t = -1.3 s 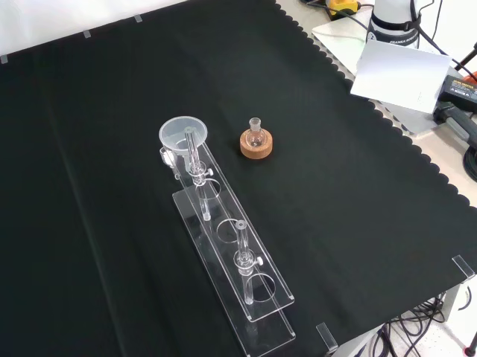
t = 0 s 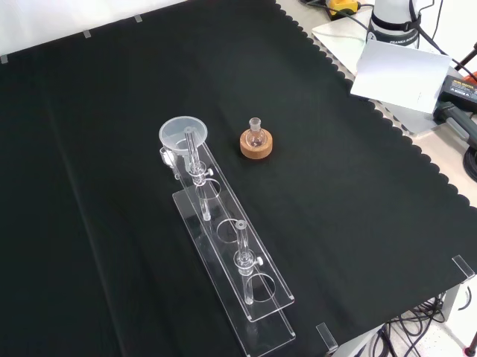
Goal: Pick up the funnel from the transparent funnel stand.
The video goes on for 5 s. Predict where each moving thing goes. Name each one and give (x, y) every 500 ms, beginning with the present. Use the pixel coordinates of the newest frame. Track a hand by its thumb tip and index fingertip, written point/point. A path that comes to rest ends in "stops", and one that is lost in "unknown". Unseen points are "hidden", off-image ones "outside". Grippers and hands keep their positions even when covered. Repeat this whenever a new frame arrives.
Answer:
white five-fingered robot hand: outside outside (195, 17)/(136, 7) (192, 51)/(127, 40) (204, 95)/(136, 93) (213, 119)/(143, 123) (220, 127)/(147, 133) (222, 134)/(148, 139) (221, 141)/(146, 147) (216, 146)/(145, 152) (215, 142)/(150, 141)

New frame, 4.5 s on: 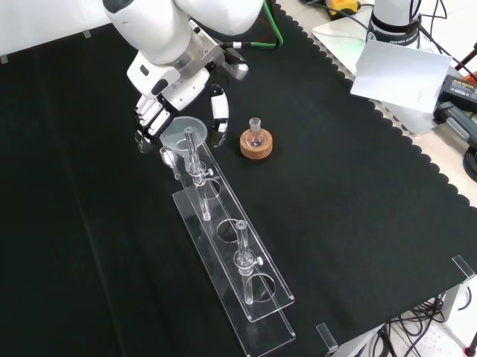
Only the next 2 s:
translucent plastic funnel: (183, 138) (185, 132) (186, 122) (188, 90) (193, 58)
white five-fingered robot hand: (216, 146)/(145, 152) (215, 142)/(150, 141) (214, 134)/(153, 125) (215, 104)/(152, 86) (221, 74)/(156, 51)

